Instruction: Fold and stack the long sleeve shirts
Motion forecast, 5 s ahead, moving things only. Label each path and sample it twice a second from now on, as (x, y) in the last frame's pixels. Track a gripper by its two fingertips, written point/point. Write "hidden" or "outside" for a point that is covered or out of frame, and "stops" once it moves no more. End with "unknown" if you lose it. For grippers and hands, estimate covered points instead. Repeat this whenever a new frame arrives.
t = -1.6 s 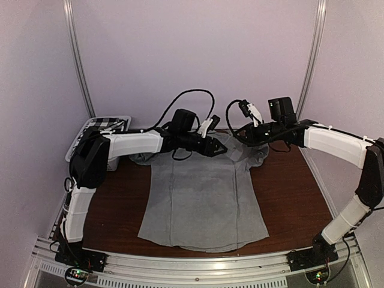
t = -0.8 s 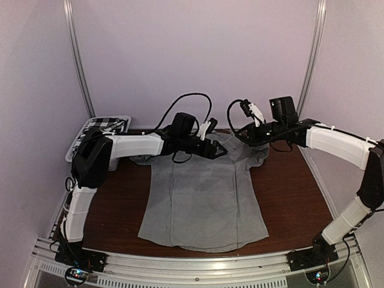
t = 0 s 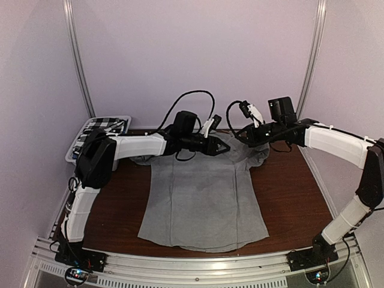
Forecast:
gray long sleeve shirt: (202, 193) (202, 193) (201, 193) (200, 193) (200, 193) (200, 192) (200, 191) (199, 191) (194, 190) (188, 189) (186, 189)
robot's left gripper: (225, 148)/(229, 149) (222, 144)/(222, 144) (187, 135)/(187, 135) (179, 131)/(179, 131) (179, 133)/(179, 133) (180, 127)/(180, 127) (183, 115)/(183, 115) (182, 96)/(182, 96) (157, 102)/(157, 102) (148, 105)/(148, 105) (145, 96)/(145, 96)
robot's right gripper: (235, 136)/(235, 136) (235, 131)/(245, 129) (248, 146)/(262, 146) (252, 176)/(265, 177) (255, 214)/(268, 214) (263, 233)/(271, 233) (265, 230)/(267, 230) (265, 222)/(265, 222) (241, 226)/(241, 226) (226, 231)/(226, 231) (216, 231)/(216, 231)

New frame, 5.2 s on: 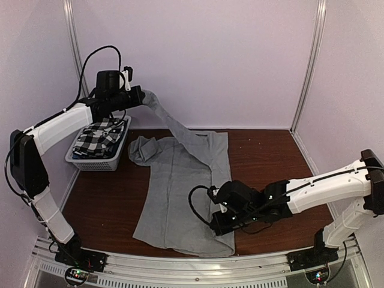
robot's left gripper: (144, 95)/(144, 95) (138, 88)/(138, 88) (137, 101)/(137, 101) (135, 106)/(135, 106) (132, 107)/(132, 107) (129, 112)/(129, 112) (131, 123)/(131, 123) (127, 127)/(127, 127) (140, 129)/(140, 129) (133, 133)/(133, 133) (128, 138)/(128, 138)
robot's right gripper: (210, 227)/(210, 227) (205, 235)/(205, 235) (200, 235)/(203, 234) (216, 177)/(224, 178) (220, 147)/(223, 149) (218, 144)/(220, 146) (217, 141)/(219, 143) (218, 142)/(221, 143) (218, 143)/(221, 145) (218, 141)/(220, 143) (216, 140)/(219, 143)

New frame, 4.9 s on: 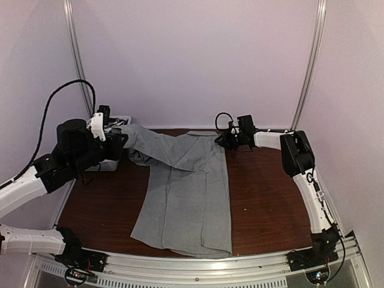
robot's left gripper: (126, 136)/(126, 136) (138, 136)/(138, 136) (178, 123)/(178, 123) (215, 180)/(215, 180) (214, 193)/(215, 194) (199, 183)/(207, 190) (171, 176)/(182, 175) (173, 177)/(183, 176) (179, 174)/(183, 174) (177, 172)/(184, 172) (178, 179)/(184, 178)
robot's right gripper: (217, 140)/(219, 143) (218, 136)/(221, 139) (220, 133)/(223, 137) (235, 130)/(239, 134) (236, 143)/(243, 147) (236, 180)/(245, 181) (241, 199)/(251, 199) (240, 206)/(249, 204) (241, 206)/(244, 205) (239, 202)/(239, 202) (237, 203)/(237, 203)

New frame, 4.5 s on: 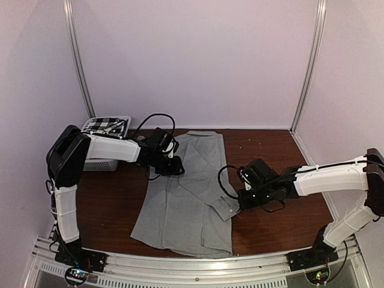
robot's left gripper: (177, 172)/(184, 172) (178, 179)/(184, 178) (182, 174)/(182, 174) (179, 170)/(179, 170) (174, 173)/(180, 173) (174, 172)/(181, 172) (170, 175)/(176, 175) stops
robot's right gripper: (239, 202)/(239, 202) (237, 203)/(237, 203) (235, 204)/(235, 204) (229, 212)/(229, 212) (228, 224)/(228, 224) (229, 224)/(234, 223) (201, 228)/(209, 225) (191, 232)/(202, 227) (197, 232)/(203, 230) (201, 233)/(201, 233) (194, 240)/(200, 236)

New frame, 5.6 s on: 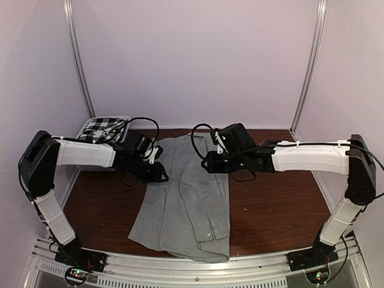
robot's left gripper: (161, 180)/(168, 180) (159, 183)/(166, 182) (181, 163)/(187, 162) (187, 173)/(192, 171) (183, 171)/(189, 170) (183, 169)/(193, 167) (187, 170)/(197, 170) (190, 176)/(198, 176) (188, 175)/(192, 175) (181, 179)/(183, 179) (168, 174)/(177, 174)
robot's right gripper: (201, 165)/(208, 165) (186, 168)/(189, 168) (192, 156)/(195, 157) (194, 153)/(196, 155) (201, 147)/(203, 149) (201, 142)/(204, 144) (197, 148)/(201, 150) (199, 152)/(202, 154) (199, 151)/(202, 153) (200, 150)/(203, 152) (201, 145)/(204, 148)

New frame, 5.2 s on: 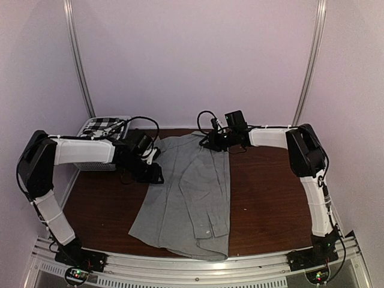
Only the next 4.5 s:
gray long sleeve shirt: (185, 195) (188, 194) (190, 193) (195, 189) (202, 183) (201, 185) (200, 186) (202, 187) (208, 190) (214, 193)
robot's left gripper: (154, 181)/(163, 182) (133, 208)/(143, 208) (132, 227)/(142, 227) (147, 239)/(147, 239) (142, 235)/(149, 237) (131, 203)/(145, 204) (136, 203)/(150, 207) (136, 203)/(149, 207) (140, 200)/(154, 204) (148, 204)/(161, 207)
robot's right gripper: (200, 144)/(204, 146) (200, 155)/(204, 157) (211, 149)/(214, 151) (216, 148)/(220, 149) (226, 145)/(231, 146) (220, 159)/(230, 160) (209, 206)/(219, 205) (213, 234)/(223, 232) (232, 237)/(243, 236) (256, 220)/(269, 221)

